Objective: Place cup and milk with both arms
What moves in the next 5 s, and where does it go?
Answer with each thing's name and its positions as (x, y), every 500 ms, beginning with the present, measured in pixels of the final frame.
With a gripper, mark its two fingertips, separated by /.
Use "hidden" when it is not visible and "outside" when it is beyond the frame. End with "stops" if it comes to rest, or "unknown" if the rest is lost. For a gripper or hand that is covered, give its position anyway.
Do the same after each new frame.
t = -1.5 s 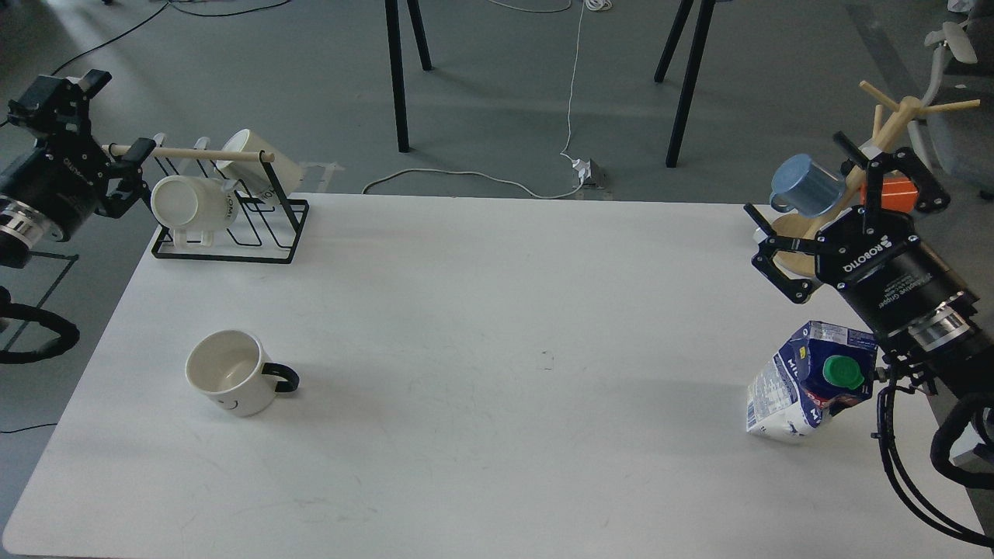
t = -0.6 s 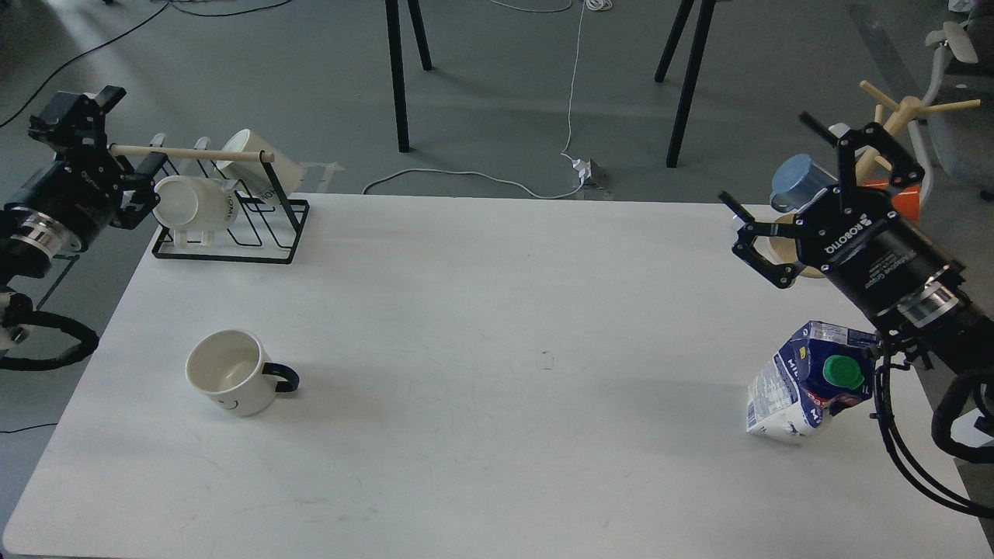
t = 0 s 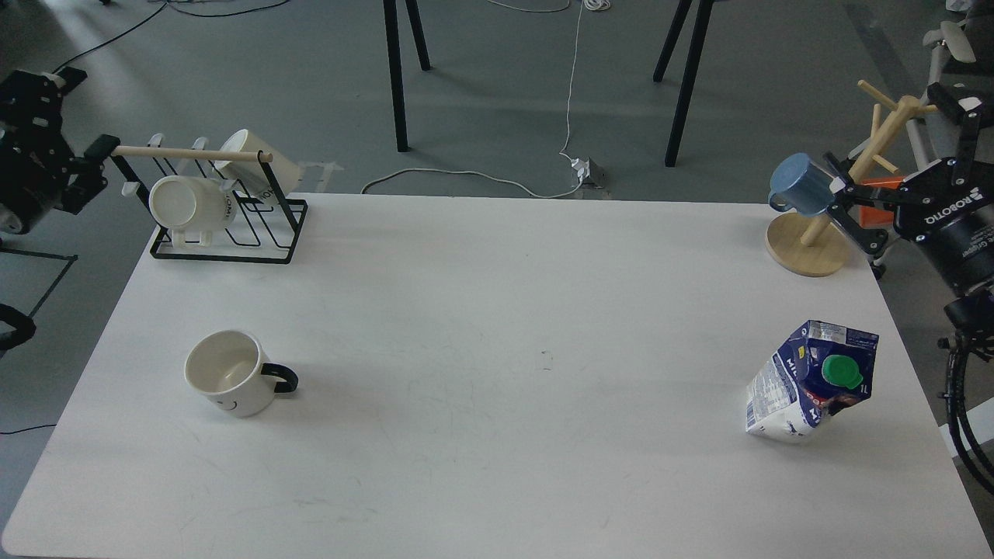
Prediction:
white mug with black handle: (238, 373) (238, 373) (238, 373) (238, 373) (239, 374) (239, 373) (300, 361) (425, 360) (498, 386) (505, 393) (505, 393)
robot's left gripper: (86, 98)/(121, 160) (160, 162)/(102, 162) (187, 306)/(139, 266) (231, 347)/(187, 311) (223, 359)/(181, 328) (220, 357)/(215, 353) (252, 344)/(249, 342) (425, 339)/(422, 336) (483, 365)/(476, 357) (505, 368)/(469, 340) (323, 103)/(312, 148)
robot's right gripper: (923, 100)/(828, 160) (877, 160)/(794, 212) (877, 171)/(795, 222) (875, 184)/(794, 234) (877, 188)/(796, 237) (876, 194)/(797, 243) (877, 202)/(798, 250) (881, 197)/(801, 245) (883, 197)/(803, 245) (885, 198)/(805, 245) (982, 140)/(884, 189)

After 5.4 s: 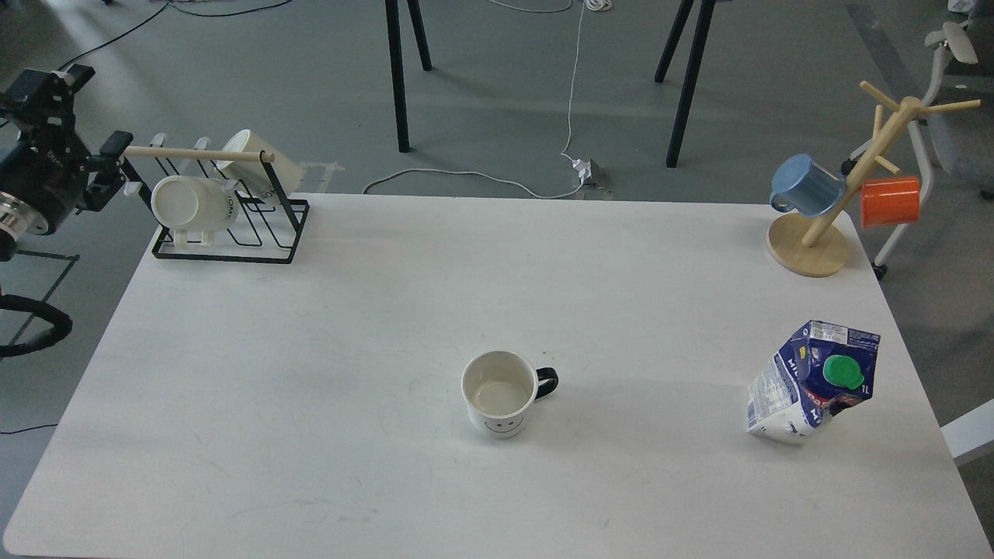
blue and white milk carton: (808, 382) (808, 382) (808, 382) (808, 382) (808, 378) (808, 371) (807, 364) (799, 362) (792, 362) (785, 355) (701, 344)
robot's left gripper: (83, 95)/(122, 154) (69, 130)/(117, 185) (78, 142)/(123, 196) (95, 167)/(137, 221) (93, 180)/(133, 233) (101, 186)/(140, 238) (107, 189)/(146, 241) (114, 191)/(152, 243) (117, 196)/(154, 247) (124, 202)/(161, 253) (121, 205)/(158, 256)
robot's right gripper: outside (945, 451)/(875, 491) (868, 434)/(802, 470) (840, 419)/(771, 447) (848, 401)/(778, 424) (828, 390)/(760, 411) (807, 395)/(765, 408) (800, 395)/(768, 406) (797, 395)/(768, 404) (788, 383)/(760, 392) (700, 367)/(674, 379)

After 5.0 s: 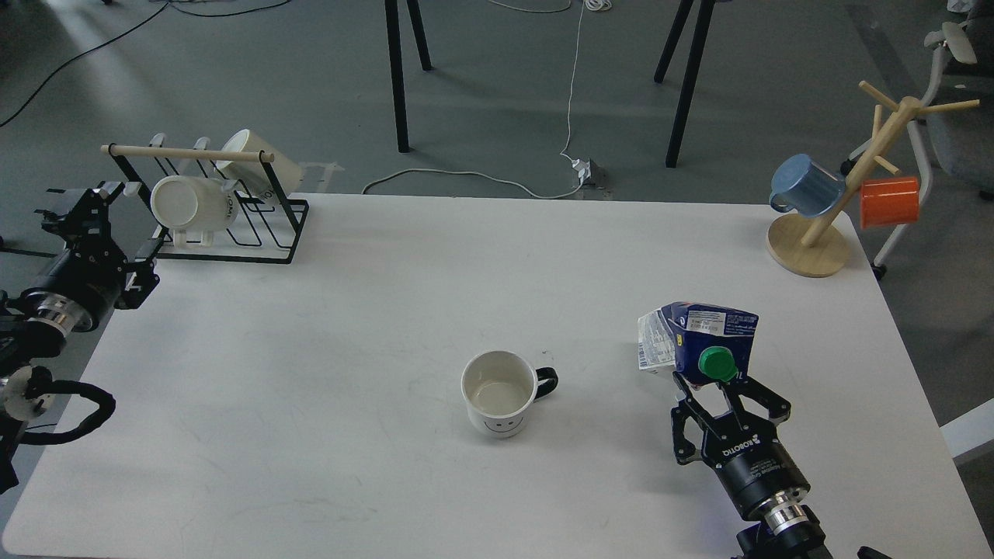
blue and white milk carton: (697, 343) (634, 379) (625, 385) (620, 390) (623, 394) (624, 393) (623, 383) stops
robot's left gripper: (121, 205)/(157, 256) (118, 211)/(155, 262) (118, 211)/(154, 262) (117, 214)/(154, 264) (113, 222)/(149, 273) (113, 222)/(149, 273) (112, 222)/(148, 273) (112, 223)/(148, 273) (109, 221)/(145, 271) (122, 230)/(157, 280) (119, 228)/(155, 278)
robot's right gripper: (696, 369)/(670, 380) (641, 398)/(617, 412) (626, 405)/(601, 421) (628, 409)/(603, 425) (632, 414)/(607, 430) (635, 414)/(609, 431) (638, 414)/(609, 433) (659, 411)/(600, 448) (658, 430)/(599, 470) (832, 442)/(772, 488) (881, 201)/(813, 253)

